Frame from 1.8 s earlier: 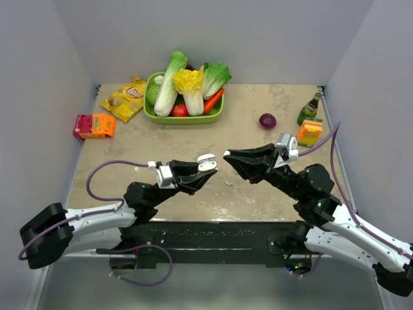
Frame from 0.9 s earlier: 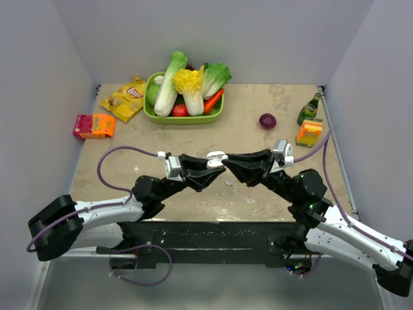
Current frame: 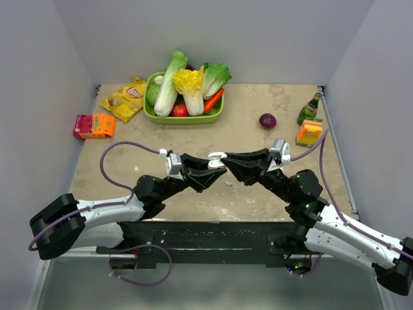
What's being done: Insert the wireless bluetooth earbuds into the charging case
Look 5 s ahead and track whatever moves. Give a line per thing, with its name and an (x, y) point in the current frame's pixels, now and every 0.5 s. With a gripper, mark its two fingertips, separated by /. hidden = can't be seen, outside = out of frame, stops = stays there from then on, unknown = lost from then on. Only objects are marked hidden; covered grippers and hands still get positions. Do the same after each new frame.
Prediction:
white hinged-lid charging case: (217, 161) (217, 161) (218, 161) (218, 161) (218, 161) (217, 161) (214, 161) (202, 161) (193, 167) (190, 169) (190, 169)
white stemmed earbud: (223, 157) (224, 158) (225, 158) (225, 159) (226, 159) (230, 186) (236, 205) (237, 206) (237, 206) hidden hidden
robot's left gripper: (224, 162)/(226, 168) (224, 162)/(226, 168) (224, 163)/(227, 169) (224, 163)/(227, 169) (224, 164)/(227, 170) (224, 163)/(226, 169) (221, 162)/(223, 167) (208, 161)/(212, 165) (198, 172)/(202, 176) stops
robot's right gripper: (222, 157)/(224, 154) (222, 158)/(224, 154) (222, 160)/(224, 156) (222, 160)/(224, 157) (223, 160)/(225, 157) (223, 162)/(227, 156) (223, 162)/(231, 152) (236, 157)/(248, 153) (236, 193)/(247, 193) (235, 202)/(245, 201) (234, 204)/(243, 204)

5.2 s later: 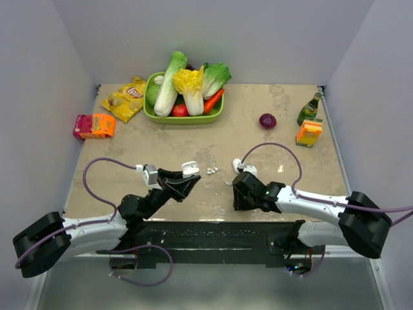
white hinged-lid charging case: (190, 169) (189, 169) (188, 168) (189, 166) (192, 161) (204, 154) (212, 144) (218, 138) (220, 138) (216, 140) (209, 144)
white stemmed earbud: hidden hidden hidden hidden (228, 144) (230, 139) (229, 133) (230, 136) (240, 168) hidden hidden
robot's left gripper: (197, 171)/(200, 175) (195, 170)/(198, 174) (195, 170)/(198, 174) (193, 168)/(196, 172) (196, 162)/(200, 166) (213, 152)/(217, 156) (224, 139)/(227, 145) (224, 136)/(228, 142) (225, 135)/(229, 140) (226, 134)/(229, 140) (213, 142)/(217, 147)
robot's right gripper: (234, 205)/(242, 204) (232, 204)/(236, 203) (229, 201)/(232, 200) (224, 181)/(227, 180) (225, 148)/(228, 146) (227, 136)/(231, 134) (228, 130)/(231, 128) (227, 129)/(230, 127) (228, 127)/(230, 125) (231, 127)/(231, 127) (225, 144)/(234, 139)

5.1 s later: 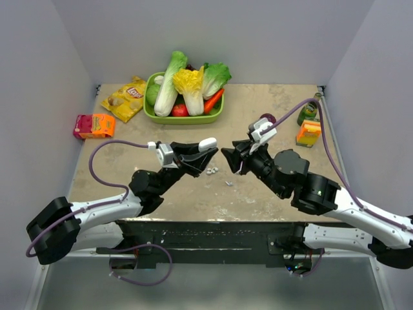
white hinged-lid charging case: (207, 145) (209, 150) (211, 156) (212, 166) (215, 180) (212, 185) (208, 187) stops
robot's left gripper: (213, 142)/(217, 147) (217, 149)/(220, 155) (217, 154)/(220, 160) (220, 165)/(222, 171) (222, 178)/(223, 185) (219, 190)/(218, 197) (215, 190)/(214, 197) (212, 190)/(212, 196) (213, 193)/(213, 200) (204, 184)/(206, 190) (211, 187)/(213, 193)
robot's right gripper: (222, 148)/(231, 142) (215, 154)/(225, 147) (214, 155)/(223, 148) (212, 153)/(222, 146) (209, 159)/(226, 143) (205, 187)/(217, 168) (207, 189)/(217, 170) (208, 189)/(218, 171) (211, 180)/(222, 164) (232, 156)/(250, 149) (217, 178)/(231, 159)

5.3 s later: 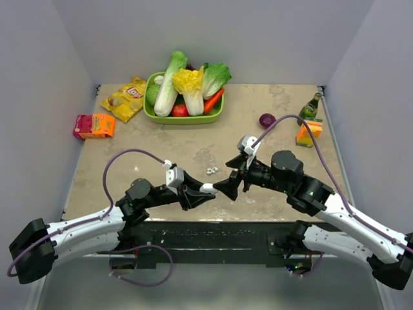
robot's left gripper: (214, 189)/(215, 195) (215, 189)/(217, 195) (214, 190)/(215, 196) (212, 189)/(213, 195) (213, 188)/(214, 195) (215, 199)/(215, 206) (216, 196)/(217, 202) (217, 195)/(217, 201) (219, 195)/(219, 201) (218, 194)/(218, 199) (214, 193)/(214, 199)
robot's right gripper: (213, 185)/(225, 164) (212, 189)/(223, 168) (210, 189)/(221, 170) (211, 188)/(222, 170) (210, 188)/(222, 170) (214, 173)/(229, 158) (220, 171)/(231, 153) (218, 180)/(223, 170) (213, 190)/(222, 168) stops

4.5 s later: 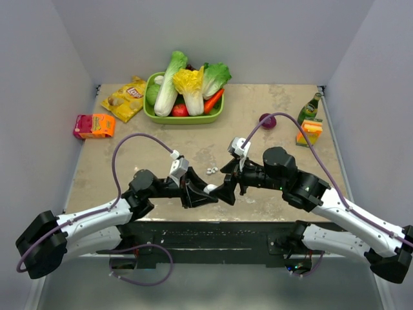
white hinged-lid charging case: (212, 190) (209, 191) (208, 191) (208, 189) (207, 187) (199, 186) (193, 187) stops
robot's left gripper: (218, 194)/(218, 199) (214, 193)/(214, 199) (214, 195)/(214, 201) (214, 195)/(214, 202) (212, 190)/(212, 196) (202, 189)/(203, 195) stops
robot's right gripper: (211, 191)/(220, 170) (210, 191)/(221, 171) (211, 188)/(222, 169) (211, 185)/(223, 166) (227, 159)/(247, 148) (242, 169)/(242, 169) (232, 179)/(232, 179) (235, 186)/(235, 186) (229, 181)/(232, 181) (229, 173)/(236, 173) (224, 185)/(224, 185)

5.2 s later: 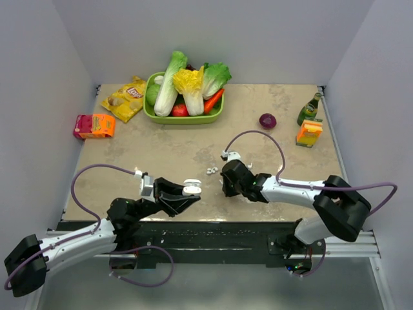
robot's right gripper: (223, 189)/(224, 189) (224, 184)/(224, 184) (226, 181)/(227, 181) (223, 174)/(226, 173) (216, 173)/(226, 171) (211, 182)/(224, 179) (215, 178)/(228, 175) stops

